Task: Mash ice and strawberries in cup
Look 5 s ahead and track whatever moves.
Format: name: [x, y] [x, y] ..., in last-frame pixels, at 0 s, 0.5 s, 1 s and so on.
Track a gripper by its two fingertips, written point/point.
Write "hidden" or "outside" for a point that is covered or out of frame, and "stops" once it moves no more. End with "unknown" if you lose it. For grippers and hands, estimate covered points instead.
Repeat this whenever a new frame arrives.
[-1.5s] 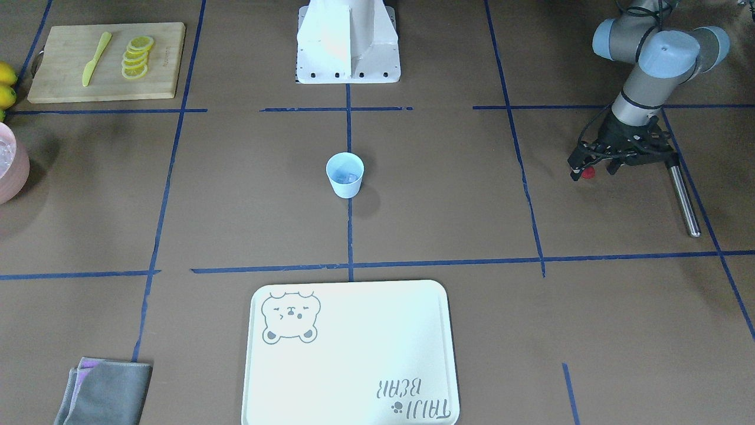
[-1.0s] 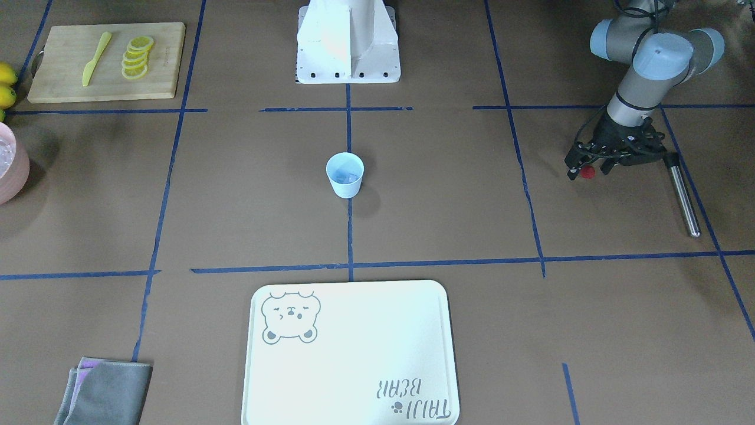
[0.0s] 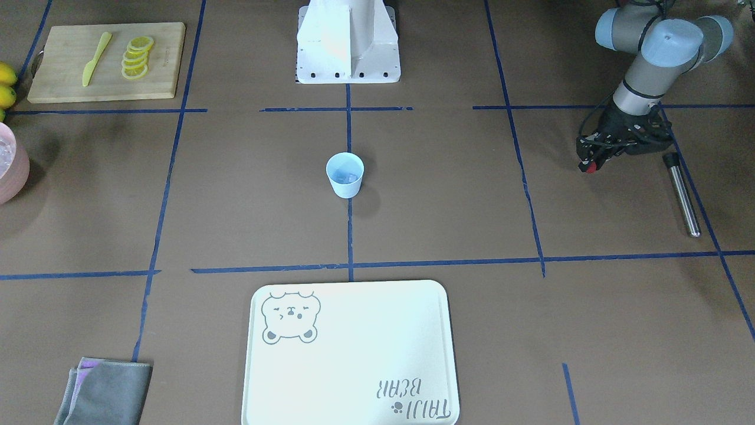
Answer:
red strawberry: [591, 168] [517, 162] [442, 157] [368, 151] [355, 162] [347, 174] [342, 181] stops
robot's left gripper: [594, 169]/[582, 171] [563, 158]/[551, 159] [462, 146]/[449, 148] [372, 152]/[358, 155] [357, 155]/[343, 158] [351, 169]/[337, 171] [359, 163]/[325, 167] [404, 162]/[360, 165] [533, 177]/[486, 177] [671, 191]/[620, 190] [711, 204]/[664, 203]

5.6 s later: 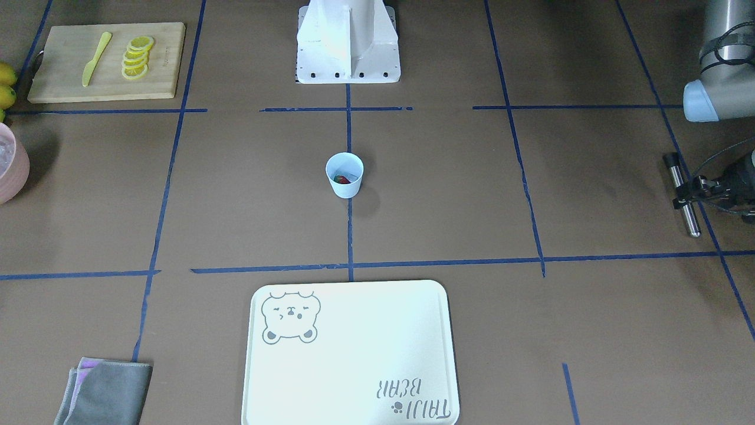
robot's left gripper: [715, 209]/[674, 206] [718, 212]/[679, 209] [717, 215]/[679, 214] [715, 217]/[678, 216] [714, 217]/[677, 217] [704, 216]/[667, 215] [703, 214]/[667, 213] [698, 214]/[670, 213] [689, 216]/[677, 216] [698, 221]/[686, 220] [698, 235]/[684, 232]

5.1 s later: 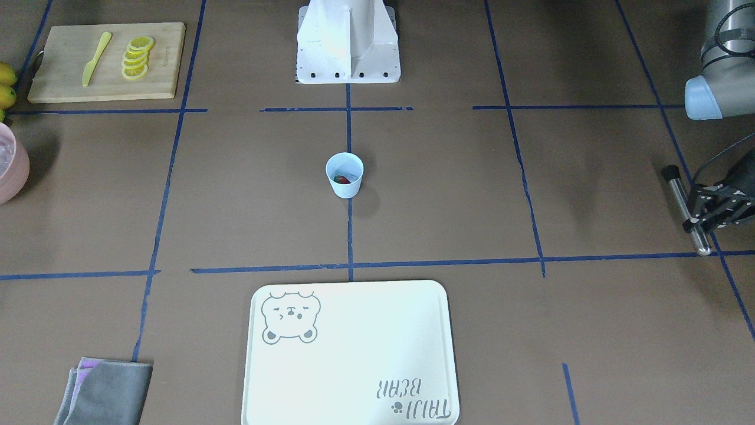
steel muddler with black tip: [687, 210] [635, 204] [584, 199] [527, 180] [466, 147] [404, 114] [383, 118] [362, 123] [350, 129] [348, 137] [346, 145]
robot's left gripper: [696, 242]/[682, 239] [646, 253]/[630, 247] [574, 223]/[558, 215] [485, 158]/[470, 147] [425, 127]/[410, 115] [414, 122]/[399, 112] [391, 121]/[376, 112] [363, 129]/[348, 120] [356, 130]/[341, 121] [355, 143]/[340, 135] [350, 151]/[336, 143]

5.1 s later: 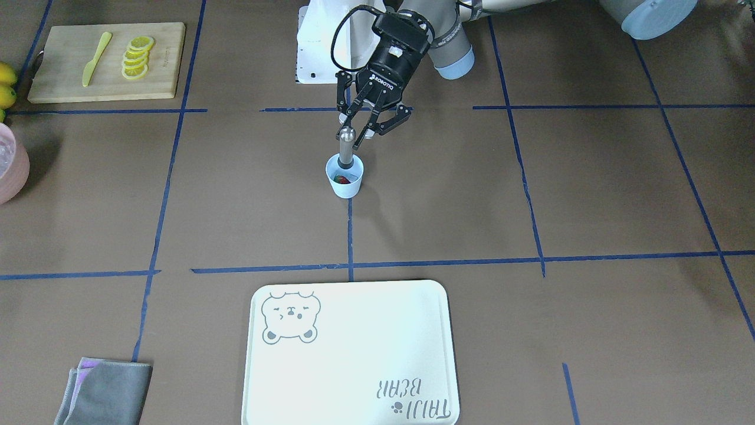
steel muddler with black tip: [346, 148] [346, 154] [346, 161] [347, 163] [347, 165] [347, 165] [346, 160] [347, 154] [389, 172] [431, 190] [474, 208]
robot's left gripper: [351, 152]/[337, 144] [351, 158]/[337, 150] [349, 163]/[335, 156] [350, 166]/[337, 159] [350, 167]/[337, 160] [350, 167]/[337, 160] [351, 168]/[338, 161] [348, 156]/[334, 149] [350, 130]/[334, 121] [384, 148]/[366, 138] [481, 221]/[463, 214]

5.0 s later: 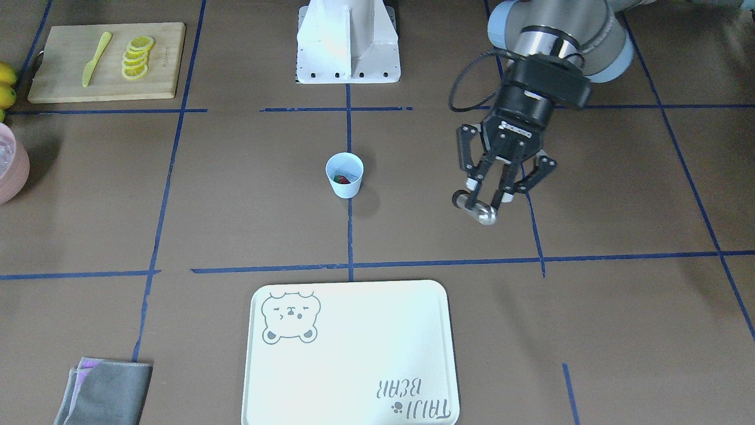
steel muddler with black tip: [474, 208] [525, 197] [575, 185] [629, 174] [679, 164] [685, 174] [691, 184] [692, 189] [690, 192] stops
robot's left gripper: [482, 222]/[464, 214] [566, 238]/[550, 234] [594, 210]/[581, 208] [653, 194]/[639, 193] [692, 188]/[680, 188] [696, 198]/[685, 197] [703, 207]/[691, 207] [706, 212]/[694, 211] [710, 211]/[690, 211] [722, 211]/[684, 209] [731, 210]/[691, 207]

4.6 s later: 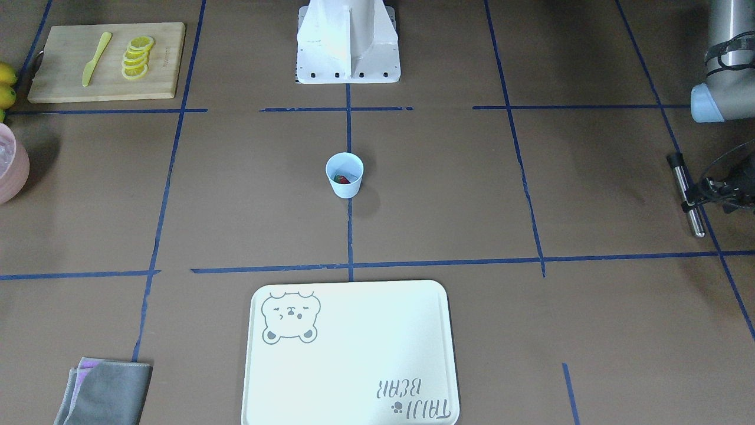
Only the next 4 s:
robot's left gripper: [723, 212]/[684, 210] [741, 208]/[700, 204] outside/[751, 182] outside outside stops

